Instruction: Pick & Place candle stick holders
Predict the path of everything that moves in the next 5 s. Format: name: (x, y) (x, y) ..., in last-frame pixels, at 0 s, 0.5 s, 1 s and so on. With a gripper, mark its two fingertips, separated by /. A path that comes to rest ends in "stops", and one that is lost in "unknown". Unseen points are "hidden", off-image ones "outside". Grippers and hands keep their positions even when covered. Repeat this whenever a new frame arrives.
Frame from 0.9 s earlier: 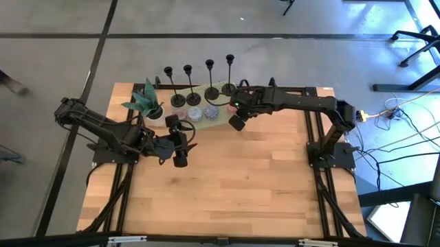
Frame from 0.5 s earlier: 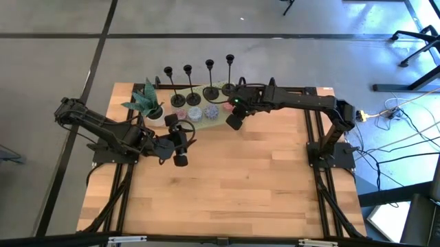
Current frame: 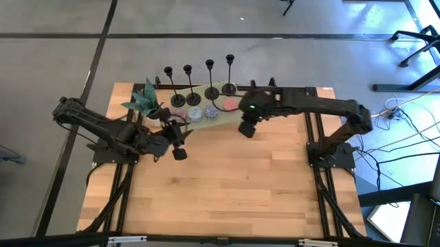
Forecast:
robot's left gripper: (191, 125)/(193, 130) (161, 109)/(163, 114) (163, 121)/(164, 126) (164, 128)/(165, 133) (167, 134)/(167, 139) (167, 132)/(168, 137) stops
robot's right gripper: (242, 118)/(243, 115) (259, 124)/(260, 121) (269, 135)/(268, 132) (279, 139)/(278, 135) (280, 142)/(279, 139) (279, 147)/(279, 144) stops

